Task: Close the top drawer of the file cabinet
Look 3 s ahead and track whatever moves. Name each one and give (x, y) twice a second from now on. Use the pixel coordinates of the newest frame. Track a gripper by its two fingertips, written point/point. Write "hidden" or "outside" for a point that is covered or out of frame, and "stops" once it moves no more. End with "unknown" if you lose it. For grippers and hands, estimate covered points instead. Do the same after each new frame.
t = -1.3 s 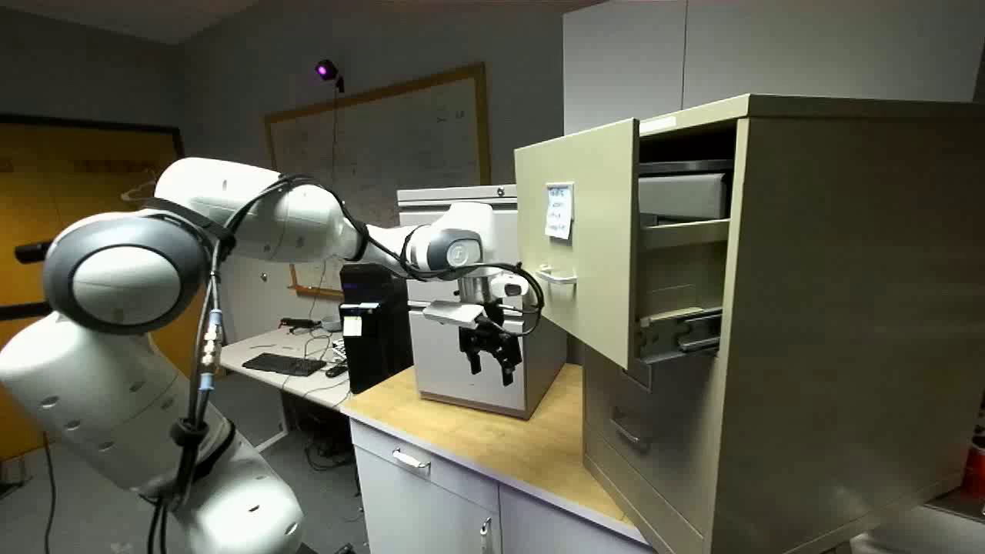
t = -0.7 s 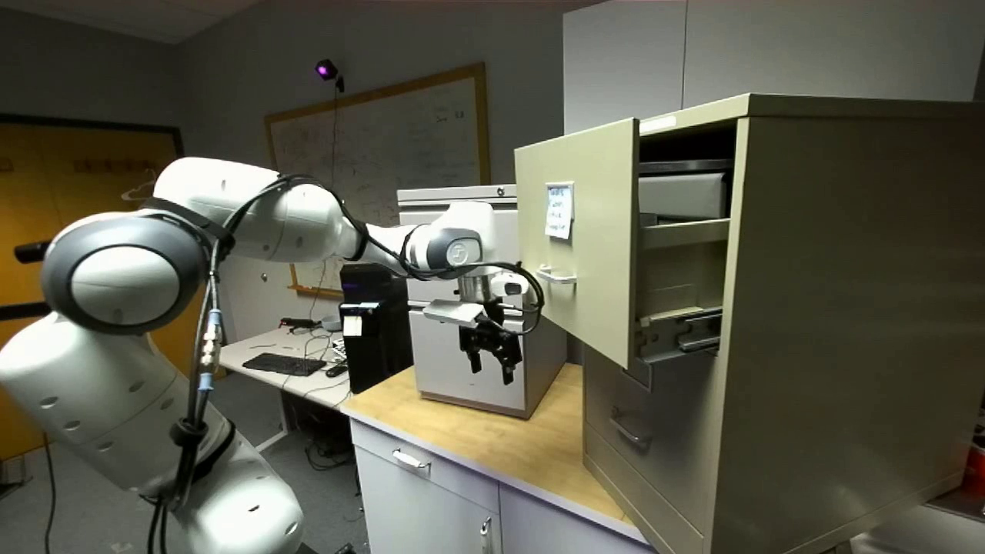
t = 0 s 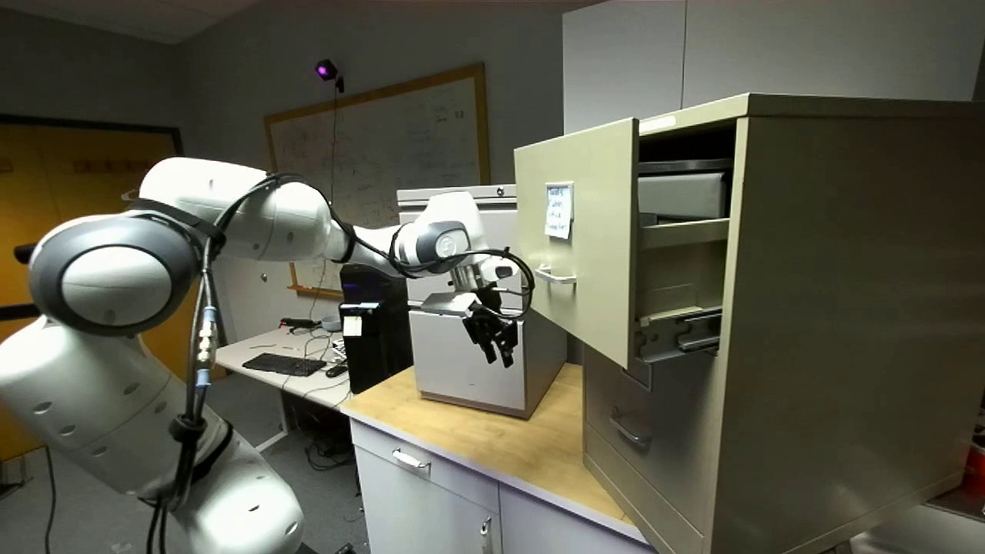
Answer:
beige file cabinet drawer: (616, 243) (616, 243) (616, 243) (618, 243) (625, 240) (637, 236) (648, 232)
gripper: (509, 366)/(493, 362) (503, 332)/(503, 332) (526, 294)/(526, 294) (531, 260)/(531, 260) (540, 259)/(540, 259) (567, 256)/(567, 256) (586, 253)/(586, 253)

